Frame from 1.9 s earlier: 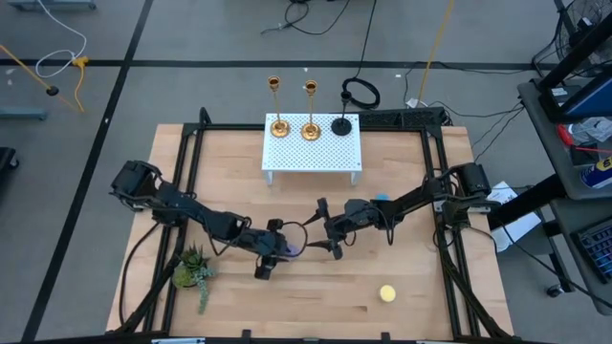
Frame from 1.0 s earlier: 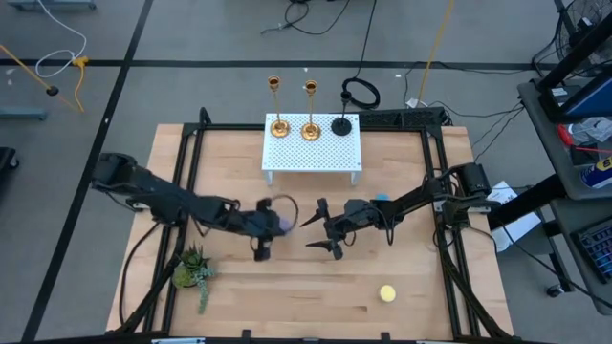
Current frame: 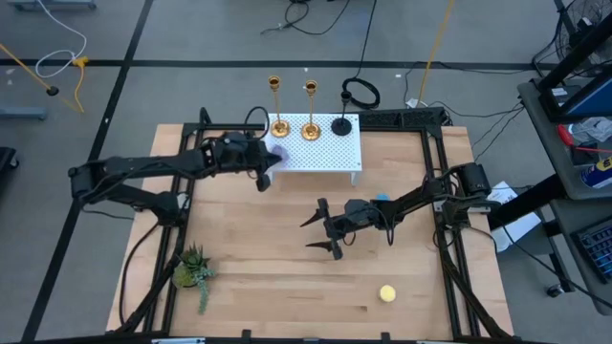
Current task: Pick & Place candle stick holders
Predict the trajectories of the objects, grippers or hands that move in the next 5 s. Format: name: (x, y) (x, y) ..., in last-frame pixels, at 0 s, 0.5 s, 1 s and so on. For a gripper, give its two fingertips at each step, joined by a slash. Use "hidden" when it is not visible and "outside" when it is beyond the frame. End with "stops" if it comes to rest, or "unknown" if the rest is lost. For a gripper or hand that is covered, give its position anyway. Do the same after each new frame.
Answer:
blue candle: (382, 202) (382, 202) (382, 202) (382, 202) hidden hidden hidden hidden (348, 205) (314, 193) (312, 162)
robot's left gripper: (281, 158)/(281, 159) (280, 152)/(280, 153) (280, 149)/(281, 153) (278, 146)/(281, 155) (262, 160)/(263, 167) stops
robot's right gripper: (305, 245)/(300, 227) (305, 245)/(300, 227) (305, 245)/(300, 227) (309, 243)/(305, 225) (357, 220)/(361, 206) (373, 210)/(378, 201) (372, 208)/(376, 202) (375, 203)/(375, 203) (350, 209)/(350, 209) (319, 198)/(319, 198) (307, 161)/(307, 161)

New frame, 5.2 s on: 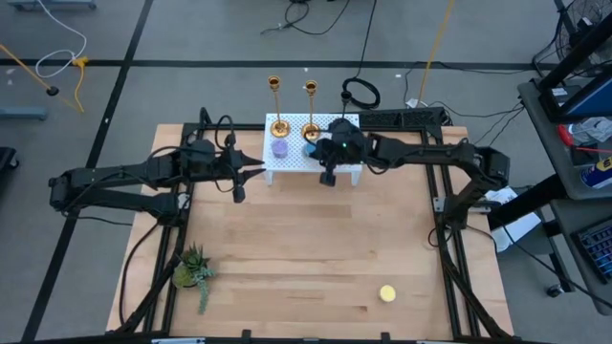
robot's right gripper: (309, 155)/(309, 155) (310, 155)/(312, 150) (310, 174)/(310, 163) (344, 252)/(343, 241) (369, 271)/(372, 260) (388, 290)/(394, 282) (391, 291)/(396, 283) (393, 293)/(398, 285) (392, 295)/(394, 290) (391, 297)/(394, 293) (393, 293)/(395, 289)

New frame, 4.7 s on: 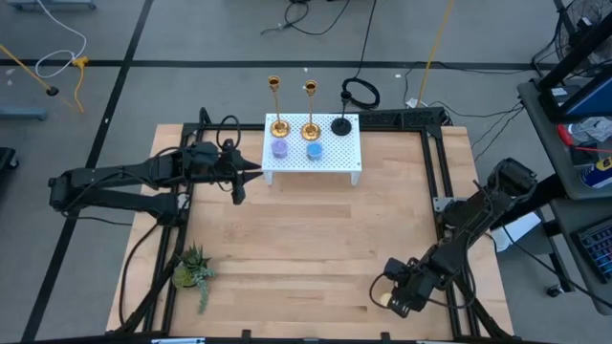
yellow candle: (388, 301) (384, 295) (365, 262) (342, 193) (345, 155) stops
robot's left gripper: (261, 167)/(263, 172) (263, 165)/(264, 170) (263, 165)/(264, 170) (263, 165)/(264, 170) (262, 165)/(264, 171) (262, 165)/(264, 171) (262, 165)/(264, 171) (234, 151)/(236, 157) (215, 168)/(216, 174) (230, 184)/(230, 190) (238, 193)/(238, 198)
robot's right gripper: (394, 300)/(397, 295) (394, 291)/(394, 290) (374, 269)/(374, 269) (338, 193)/(338, 193) (352, 145)/(352, 145) (348, 150)/(348, 150) (343, 144)/(345, 139) (350, 176)/(349, 169) (368, 193)/(368, 187) (379, 202)/(378, 197) (379, 205)/(378, 200)

